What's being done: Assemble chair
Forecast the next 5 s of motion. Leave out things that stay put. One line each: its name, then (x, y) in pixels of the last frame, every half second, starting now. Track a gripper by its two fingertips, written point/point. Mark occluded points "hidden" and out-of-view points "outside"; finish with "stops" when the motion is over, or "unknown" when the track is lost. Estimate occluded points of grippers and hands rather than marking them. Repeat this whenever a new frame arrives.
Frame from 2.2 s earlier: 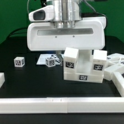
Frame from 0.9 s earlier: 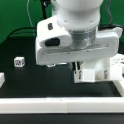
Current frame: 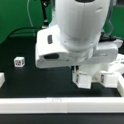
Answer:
white chair seat with legs: (94, 72) (95, 74) (98, 76) (101, 77) stops
gripper: (74, 68)/(75, 68) (71, 73)/(72, 73) (78, 75)/(79, 75) (82, 79)/(83, 79) (77, 81)/(86, 80) (67, 80)/(90, 78) (64, 59)/(90, 57) (74, 33)/(98, 31) (76, 36)/(100, 34) (93, 46)/(115, 47) (93, 47)/(113, 48)

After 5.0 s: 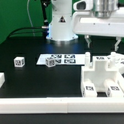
white chair backrest: (113, 65) (113, 65) (113, 65) (113, 65) (110, 60) (106, 55) (99, 43) (94, 34) (94, 33) (96, 33) (99, 34)
gripper: (93, 47)/(113, 48) (95, 51)/(114, 53) (97, 54)/(113, 57) (95, 62)/(111, 66) (92, 63)/(108, 66) (95, 62)/(102, 63) (83, 42)/(91, 42) (80, 37)/(88, 36) (76, 37)/(85, 37) (76, 36)/(86, 36) (79, 37)/(90, 37)

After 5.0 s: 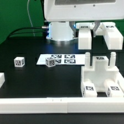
white chair seat with legs: (101, 77) (101, 77) (101, 77) (101, 77) (101, 77) (102, 78) (104, 78) stops
white chair backrest: (99, 34) (100, 39) (100, 45) (101, 51) (101, 55) (102, 58) (102, 63) stops
gripper: (79, 37)/(90, 37) (79, 44)/(90, 44) (81, 46)/(91, 46) (82, 52)/(93, 52) (82, 57)/(93, 57) (82, 58)/(92, 59) (75, 58)/(97, 59) (74, 50)/(98, 51) (67, 38)/(92, 39) (58, 37)/(81, 37) (59, 38)/(82, 38)

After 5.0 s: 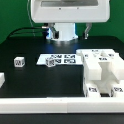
gripper: (59, 38)/(82, 38) (50, 40)/(70, 41) (44, 46)/(64, 46) (45, 48)/(65, 47) (43, 52)/(61, 50) (42, 53)/(59, 52) (40, 56)/(57, 55) (40, 57)/(57, 55) (39, 58)/(56, 56) (39, 62)/(56, 61) (42, 63)/(53, 62)

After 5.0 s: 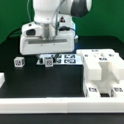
white cube nut with tags: (49, 62) (43, 61) (37, 63) (35, 63) stops
gripper: (42, 63)/(53, 62) (38, 62)/(46, 62) (32, 63)/(39, 63) (27, 61)/(42, 61) (29, 58)/(46, 59) (29, 58)/(46, 59) (27, 56)/(43, 58) (26, 61)/(43, 61) (26, 60)/(43, 60) (28, 61)/(44, 62) (30, 62)/(46, 63)

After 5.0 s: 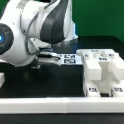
white cube nut with tags: (36, 63) (38, 59) (42, 52) (47, 44) (52, 36) (58, 25) (72, 26) (88, 30) (104, 32) (119, 38) (113, 41)
gripper: (30, 62)/(46, 63) (34, 62)/(41, 63) (43, 43)/(52, 43) (45, 41)/(53, 41) (47, 38)/(56, 38) (48, 30)/(58, 30) (59, 29)/(69, 30) (85, 32)/(96, 32) (98, 34)/(109, 34) (112, 41)/(123, 41) (107, 43)/(118, 43)

